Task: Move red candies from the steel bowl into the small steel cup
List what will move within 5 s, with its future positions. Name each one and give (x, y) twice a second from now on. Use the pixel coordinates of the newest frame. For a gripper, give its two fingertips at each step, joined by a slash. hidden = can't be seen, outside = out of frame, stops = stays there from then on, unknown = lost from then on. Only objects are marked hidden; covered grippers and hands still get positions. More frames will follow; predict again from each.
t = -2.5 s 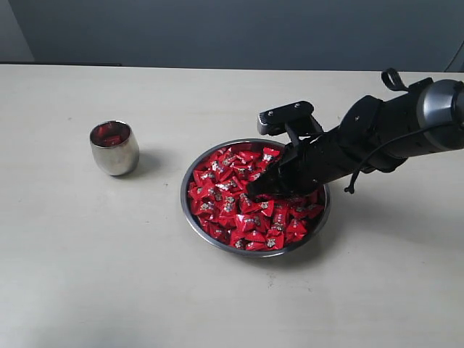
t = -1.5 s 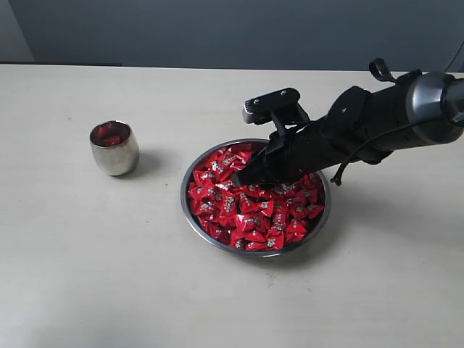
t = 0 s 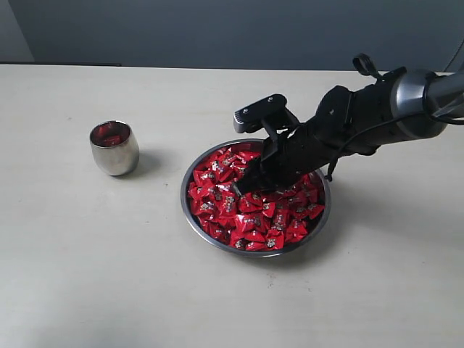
red wrapped candy: hidden hidden hidden hidden hidden hidden hidden hidden (162, 94) (129, 102) (111, 112)
robot's right gripper: (246, 188)/(263, 178) (253, 190)/(270, 180) (251, 196)/(269, 187) (253, 199)/(267, 191) (255, 185)/(263, 180) (255, 163)/(264, 158) (250, 139)/(259, 134) (209, 101)/(219, 96) (163, 111)/(171, 105) (117, 117)/(124, 110) (100, 128)/(107, 121)

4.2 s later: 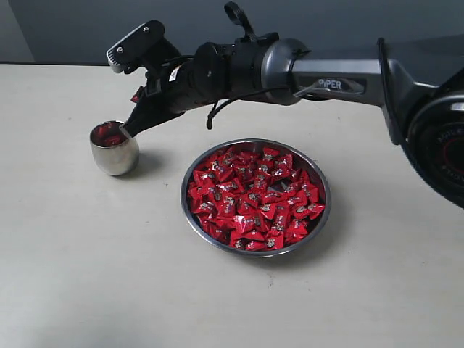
red wrapped candy: (139, 96) (121, 106) (102, 116) hidden hidden hidden hidden (119, 139) stops
robot's right gripper: (140, 110)/(148, 103) (108, 129)/(115, 122) (99, 128)/(106, 121) (102, 133)/(109, 126) (97, 136)/(115, 119) (99, 131)/(115, 114) (121, 114)/(121, 114) (185, 117)/(185, 117) (261, 153)/(261, 153) (276, 177)/(276, 177) (268, 184)/(268, 184)

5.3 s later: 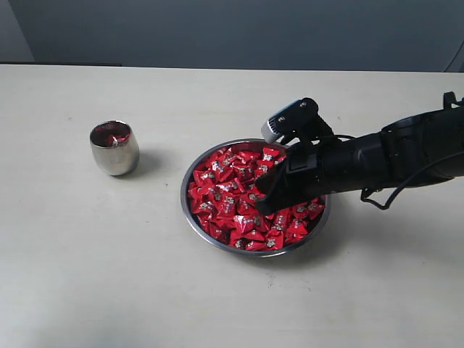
robot's right gripper: (257, 186)/(257, 186) (245, 198)/(262, 186) (244, 209)/(264, 198) (232, 227)/(252, 214) (226, 229)/(246, 215) (224, 230)/(245, 216) (221, 234)/(241, 219) (228, 229)/(237, 222) (242, 203)/(252, 197) (252, 178)/(263, 172) (263, 136)/(274, 129)

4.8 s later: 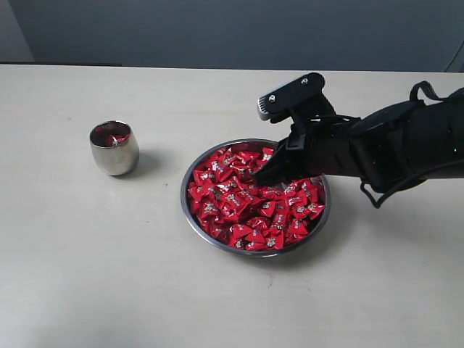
red wrapped candy: hidden hidden hidden (105, 126) (104, 129) (103, 128) (104, 128) (108, 133) (112, 139) stops
robot's right gripper: (274, 158)/(285, 151) (223, 105)/(233, 99) (153, 102)/(163, 96) (102, 114)/(111, 106) (100, 122)/(109, 115) (90, 127)/(98, 119) (99, 123)/(107, 114) (94, 126)/(115, 105) (107, 112)/(117, 104) (150, 116)/(150, 116) (227, 124)/(227, 124)

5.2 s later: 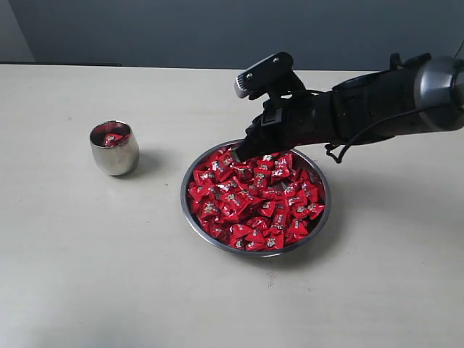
robot's right gripper: (245, 135)/(245, 135) (264, 105)/(264, 105) (266, 112)/(266, 112) (240, 135)/(240, 135) (220, 141)/(220, 141) (226, 164)/(226, 164) (231, 183)/(231, 183) (231, 179)/(231, 179) (228, 186)/(228, 186) (222, 211)/(238, 193) (216, 204)/(232, 185)

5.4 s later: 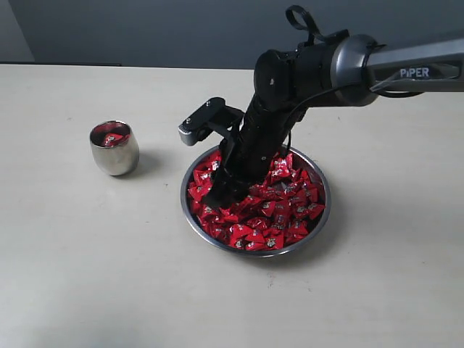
red wrapped candy: hidden hidden hidden hidden hidden hidden hidden (156, 80) (136, 94) (103, 117) (100, 128)
robot's right gripper: (218, 208)/(234, 189) (219, 213)/(235, 194) (223, 215)/(238, 196) (232, 202)/(232, 202) (228, 178)/(228, 177) (225, 132)/(226, 132) (205, 97)/(206, 97) (175, 85)/(176, 84) (126, 98)/(126, 97) (103, 118)/(103, 117) (102, 125)/(102, 124)

